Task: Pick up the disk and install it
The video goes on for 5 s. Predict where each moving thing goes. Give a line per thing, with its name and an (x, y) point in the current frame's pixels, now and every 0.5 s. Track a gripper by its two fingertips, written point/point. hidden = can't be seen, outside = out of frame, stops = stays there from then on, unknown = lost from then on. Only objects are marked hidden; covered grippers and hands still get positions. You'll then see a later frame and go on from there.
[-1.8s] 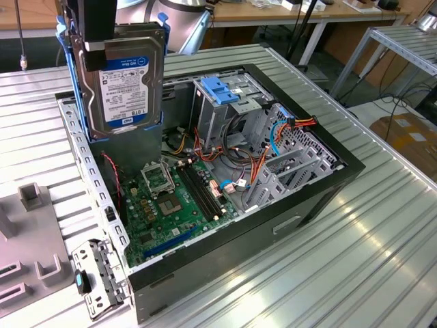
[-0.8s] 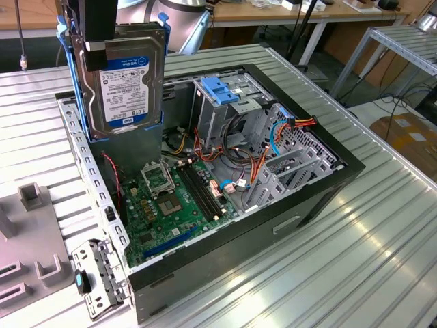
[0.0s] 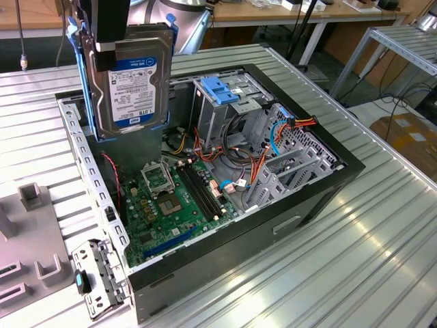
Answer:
hard disk in blue caddy: (126, 79) (130, 78) (133, 78) (136, 78) (139, 78) (142, 79) (143, 81) (149, 80) (154, 80) (159, 80) (163, 80)
gripper: (101, 59)/(109, 72) (104, 59)/(112, 71) (112, 58)/(120, 71) (115, 58)/(124, 70) (115, 58)/(124, 70) (117, 60)/(125, 72) (118, 61)/(127, 73) (120, 61)/(129, 74) (125, 62)/(134, 74) (132, 61)/(141, 73) (139, 61)/(148, 72)

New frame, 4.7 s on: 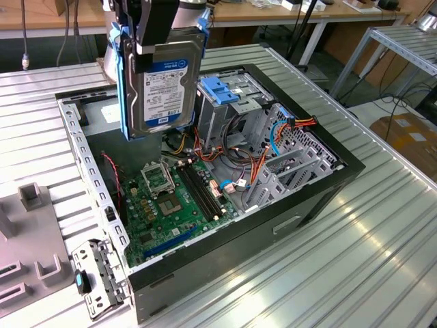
hard disk in blue caddy: (161, 80) (165, 79) (169, 79) (173, 78) (180, 77) (187, 77) (197, 76) (202, 76) (206, 75) (207, 76) (209, 78)
gripper: (134, 61)/(144, 73) (141, 60)/(150, 72) (146, 60)/(155, 71) (150, 59)/(160, 71) (155, 59)/(165, 70) (163, 58)/(173, 69) (174, 57)/(184, 68) (182, 56)/(192, 67) (185, 56)/(195, 67) (187, 57)/(197, 68) (189, 58)/(199, 69)

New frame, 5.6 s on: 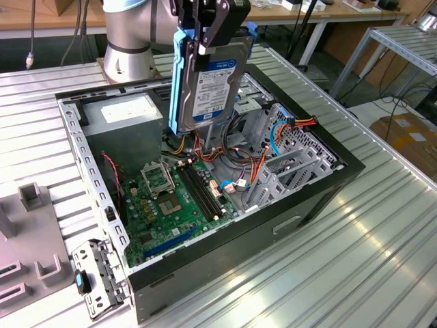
hard disk in blue caddy: (212, 79) (213, 81) (215, 83) (217, 85) (219, 88) (222, 90) (225, 93) (227, 96) (231, 95) (235, 94) (237, 94)
gripper: (191, 60)/(201, 71) (192, 61)/(203, 72) (194, 63)/(205, 74) (196, 65)/(207, 76) (199, 67)/(210, 79) (202, 70)/(213, 82) (205, 73)/(216, 85) (207, 75)/(218, 87) (210, 75)/(222, 87) (215, 74)/(227, 86) (223, 73)/(234, 84)

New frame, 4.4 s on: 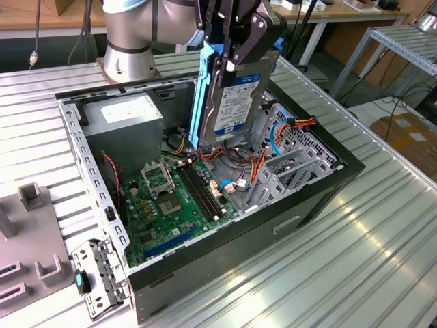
hard disk in blue caddy: (234, 94) (236, 94) (239, 94) (241, 94) (243, 93) (246, 93) (248, 92) (250, 91) (253, 92) (255, 94) (258, 97)
gripper: (214, 74)/(226, 86) (221, 73)/(233, 84) (224, 72)/(236, 84) (224, 72)/(236, 84) (226, 72)/(237, 84) (228, 72)/(240, 83) (231, 71)/(243, 82) (233, 71)/(245, 82) (236, 70)/(247, 82) (238, 73)/(250, 84) (242, 76)/(254, 87)

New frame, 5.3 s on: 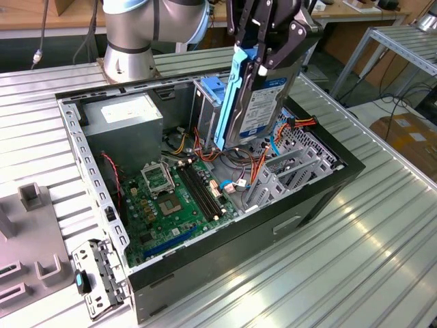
hard disk in blue caddy: (259, 99) (265, 98) (270, 97) (276, 96) (278, 96) (280, 97) (283, 102) (286, 106) (288, 109) stops
gripper: (243, 77)/(256, 89) (248, 76)/(260, 88) (254, 75)/(266, 87) (262, 74)/(274, 85) (265, 73)/(278, 84) (268, 75)/(281, 86) (271, 78)/(284, 89) (276, 82)/(289, 94) (279, 85)/(293, 97) stops

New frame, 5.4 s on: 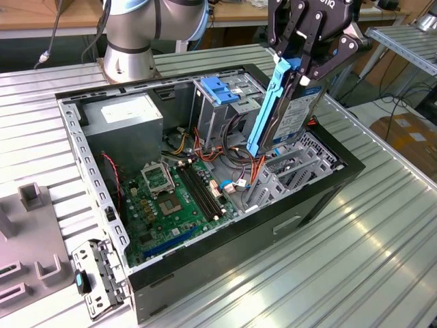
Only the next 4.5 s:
hard disk in blue caddy: (290, 109) (294, 115) (297, 117) (299, 118) (303, 118) (305, 120) (305, 123) (306, 125) stops
gripper: (281, 85)/(294, 96) (285, 89)/(299, 101) (288, 94)/(302, 106) (291, 94)/(305, 106) (297, 93)/(311, 105) (301, 94)/(314, 105) (299, 99)/(312, 110) (299, 101)/(312, 112) stops

